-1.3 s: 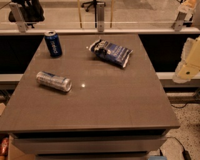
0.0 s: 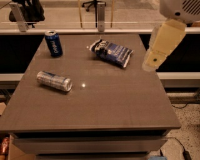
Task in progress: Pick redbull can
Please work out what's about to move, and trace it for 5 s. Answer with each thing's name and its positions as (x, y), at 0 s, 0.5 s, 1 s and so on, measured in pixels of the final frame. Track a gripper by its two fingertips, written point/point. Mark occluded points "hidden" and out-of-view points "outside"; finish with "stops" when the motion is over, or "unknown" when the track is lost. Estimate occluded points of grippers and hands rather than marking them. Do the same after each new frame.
robot gripper: (148, 69)/(156, 4) (118, 67)/(130, 6) (92, 68)/(110, 12) (68, 71)/(93, 21) (52, 77)/(81, 29) (41, 84)/(73, 38) (29, 91)/(64, 47) (30, 96)/(61, 51) (33, 100)/(61, 55) (38, 103)/(62, 58) (45, 99)/(61, 65)

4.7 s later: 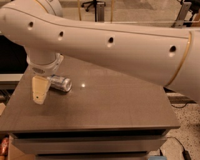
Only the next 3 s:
silver and blue Red Bull can: (54, 82) (54, 82) (54, 82) (56, 81) (57, 78) (57, 70) (57, 62)
robot gripper: (39, 103)/(62, 58) (47, 97)/(60, 68) (54, 91)/(58, 77) (57, 89)/(60, 77) (58, 86)/(62, 73) (59, 78)/(62, 65) (59, 70)/(63, 58)

